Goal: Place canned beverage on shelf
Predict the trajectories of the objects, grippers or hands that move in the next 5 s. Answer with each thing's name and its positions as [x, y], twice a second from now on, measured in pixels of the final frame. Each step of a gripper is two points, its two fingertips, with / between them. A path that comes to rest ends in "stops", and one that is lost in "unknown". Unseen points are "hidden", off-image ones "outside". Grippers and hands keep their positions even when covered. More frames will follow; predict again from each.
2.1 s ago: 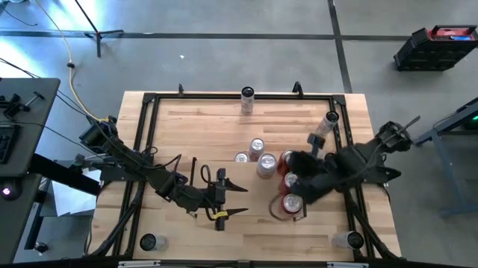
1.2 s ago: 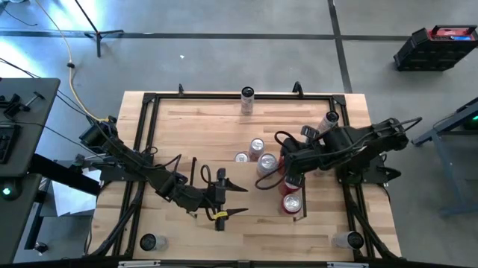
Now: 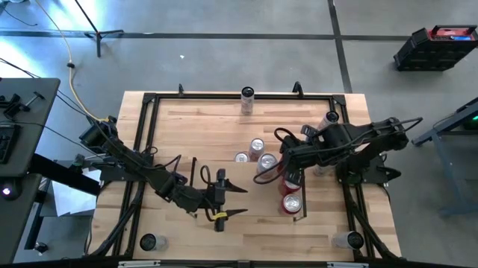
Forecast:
robot's left gripper: [248, 193]/[248, 210] [248, 193]/[248, 210] [248, 193]/[248, 210] [248, 193]/[248, 210] [248, 193]/[248, 210] [248, 193]/[248, 210] [248, 193]/[248, 210] [243, 195]/[242, 213] [257, 204]/[255, 221] [274, 202]/[274, 218] [276, 198]/[277, 213]
robot's right gripper: [289, 158]/[289, 158] [291, 157]/[291, 157] [289, 147]/[289, 147] [281, 144]/[281, 144] [284, 149]/[284, 149] [285, 152]/[285, 152] [284, 147]/[284, 147] [289, 177]/[289, 177] [305, 195]/[305, 195] [309, 190]/[309, 190] [302, 185]/[302, 185]

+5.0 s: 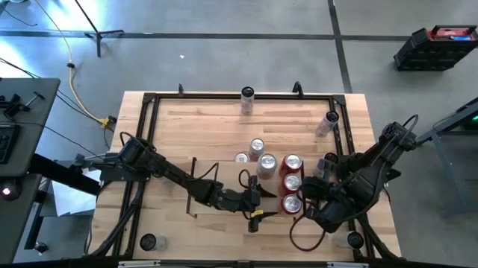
robot's left gripper: [276, 198]/[277, 213] [276, 195]/[277, 210] [270, 180]/[273, 195] [270, 175]/[274, 189] [268, 186]/[271, 201] [260, 184]/[263, 199] [264, 187]/[268, 202] [269, 187]/[272, 202] [268, 189]/[271, 203] [244, 191]/[246, 208] [207, 154]/[211, 170]
robot's right gripper: [302, 185]/[302, 185] [302, 185]/[302, 185] [305, 171]/[305, 171] [304, 165]/[304, 165] [303, 162]/[303, 162] [302, 164]/[302, 164] [308, 191]/[308, 191] [302, 207]/[302, 207] [301, 209]/[301, 209] [314, 209]/[314, 209] [306, 156]/[307, 155]

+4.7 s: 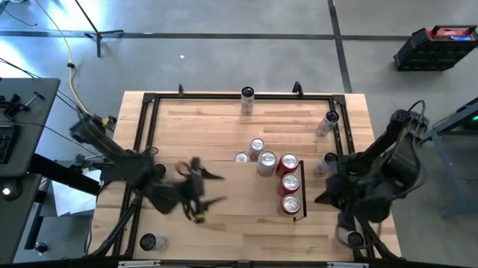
robot's left gripper: [226, 178]/[228, 195] [206, 155]/[209, 171] [202, 157]/[203, 173] [208, 151]/[210, 166] [222, 119]/[224, 133] [241, 106]/[244, 119] [251, 118]/[252, 131] [254, 122]/[253, 138] [256, 127]/[253, 143] [256, 130]/[253, 146] [259, 135]/[255, 151]
robot's right gripper: [314, 201]/[314, 201] [295, 140]/[297, 136] [249, 121]/[256, 107] [241, 110]/[250, 93] [253, 114]/[258, 97] [280, 116]/[288, 98] [277, 142]/[283, 123] [279, 144]/[285, 124] [292, 142]/[297, 123] [307, 142]/[309, 122] [303, 143]/[306, 124]

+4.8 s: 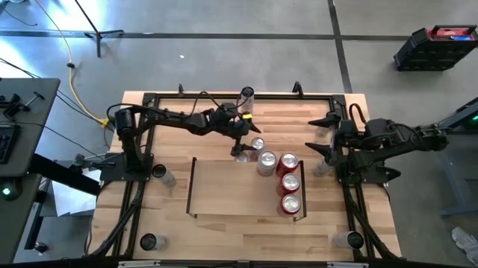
silver soda can: [256, 150] [257, 149] [257, 147] [253, 139] [246, 133] [240, 132] [240, 132] [240, 132] [222, 125] [204, 118] [197, 115]
robot's left gripper: [260, 133]/[256, 149] [258, 135]/[255, 151] [259, 136]/[256, 148] [251, 124]/[251, 135] [244, 122]/[244, 132] [245, 122]/[244, 135] [244, 119]/[243, 134] [244, 122]/[243, 136] [232, 116]/[237, 127] [198, 109]/[210, 112] [192, 110]/[204, 111]
robot's right gripper: [304, 143]/[306, 124] [303, 143]/[306, 124] [303, 142]/[306, 123] [303, 142]/[306, 123] [298, 144]/[301, 125] [297, 144]/[301, 125] [297, 144]/[301, 125] [297, 145]/[301, 125] [297, 144]/[301, 126] [293, 141]/[298, 123] [291, 141]/[296, 123]

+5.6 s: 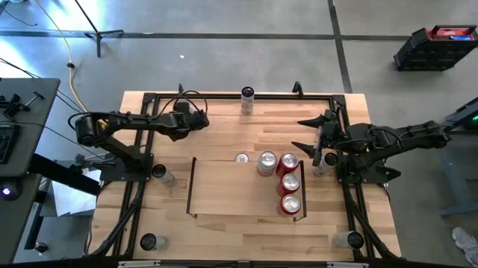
silver soda can: [192, 115] [191, 117] [190, 119] [196, 120] [198, 120] [198, 119] [199, 120] [200, 121] [208, 118] [216, 142] [223, 166]
robot's left gripper: [180, 111]/[194, 112] [181, 112]/[197, 115] [171, 114]/[186, 121] [182, 120]/[194, 129] [193, 120]/[203, 131] [190, 107]/[200, 120] [193, 109]/[203, 120] [196, 114]/[204, 123] [203, 107]/[210, 118] [208, 123]/[211, 138] [222, 156]/[224, 172]

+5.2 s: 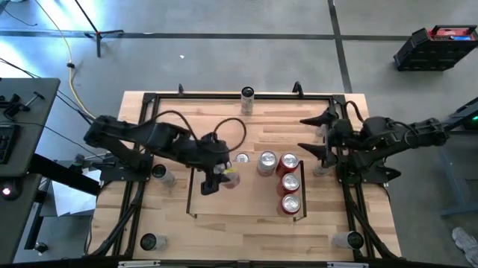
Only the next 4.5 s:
silver soda can: [226, 176] [229, 178] [232, 179] [237, 182] [239, 183] [238, 183] [238, 183] [240, 184] [247, 188] [253, 193]
robot's left gripper: [228, 160]/[229, 176] [228, 162]/[231, 178] [231, 165]/[235, 182] [234, 166]/[238, 183] [238, 168]/[242, 186] [239, 167]/[241, 189] [220, 162]/[220, 184] [230, 174]/[228, 192] [236, 182]/[235, 194] [242, 193]/[241, 202]
robot's right gripper: [297, 143]/[299, 122] [294, 181]/[290, 156] [297, 189]/[292, 164] stops

